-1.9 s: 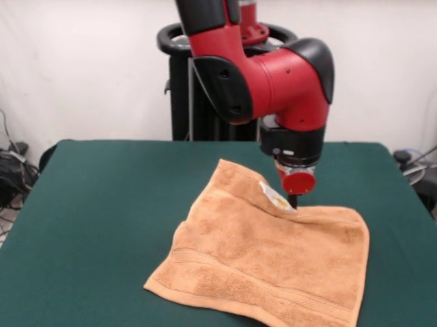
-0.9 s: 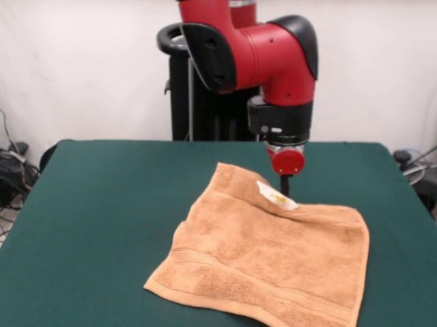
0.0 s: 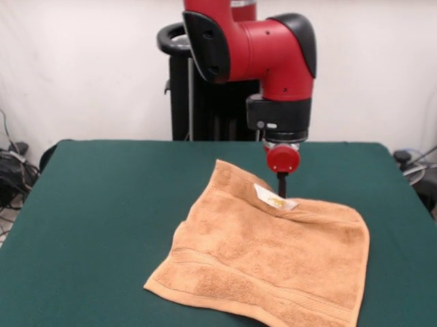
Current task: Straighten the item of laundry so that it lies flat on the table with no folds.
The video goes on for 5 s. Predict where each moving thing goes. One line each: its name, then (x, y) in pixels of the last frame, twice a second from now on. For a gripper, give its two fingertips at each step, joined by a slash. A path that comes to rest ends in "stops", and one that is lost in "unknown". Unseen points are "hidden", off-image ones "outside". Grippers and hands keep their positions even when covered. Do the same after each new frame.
orange towel: (266, 251) (266, 252) (266, 250) (265, 249) (265, 249) (264, 252) (264, 252) (262, 254) (259, 256) stops
gripper: (284, 196)/(284, 196) (281, 196)/(281, 196) (272, 195)/(272, 198) (269, 192)/(267, 201) (268, 193)/(267, 199) (265, 195)/(265, 195) (265, 196)/(265, 196) (257, 199)/(257, 199) (252, 206)/(252, 206) stops

